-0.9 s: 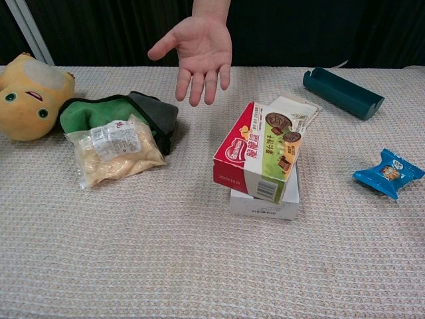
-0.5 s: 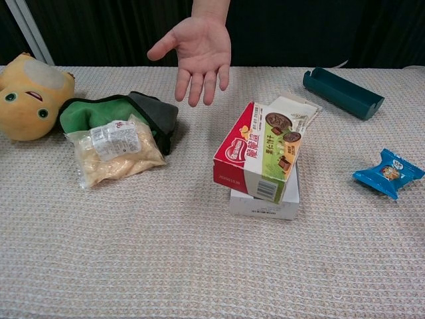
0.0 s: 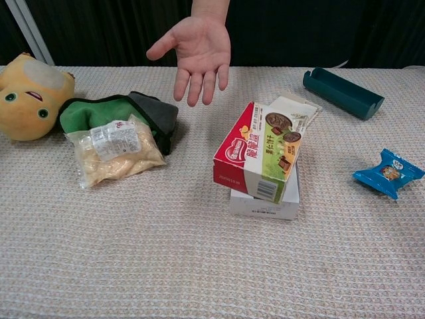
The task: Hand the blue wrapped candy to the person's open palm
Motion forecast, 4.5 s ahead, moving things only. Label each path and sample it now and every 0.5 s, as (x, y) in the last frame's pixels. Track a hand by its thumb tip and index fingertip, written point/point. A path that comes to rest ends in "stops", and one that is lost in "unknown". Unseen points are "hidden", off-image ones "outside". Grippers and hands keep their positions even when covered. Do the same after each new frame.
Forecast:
blue wrapped candy: (389, 174) (389, 174) (391, 176) (399, 174) (389, 97) (307, 24) (243, 30) (219, 45) (212, 49) (212, 50)
human hand on the left: (148, 56)/(177, 100) (147, 56)/(176, 100) (147, 56)/(177, 100) (148, 57)/(178, 101) (150, 58)/(180, 101) (157, 59)/(189, 101) (168, 58)/(201, 95) (169, 54)/(203, 82) (168, 52)/(202, 77) (168, 52)/(202, 77)
right robot hand: outside (417, 199)/(368, 136) (397, 197)/(382, 158) (400, 191)/(395, 161) (387, 112)/(388, 80) (300, 37)/(305, 10) (236, 41)/(241, 16) (224, 48)/(236, 8) (290, 40)/(311, 0) outside

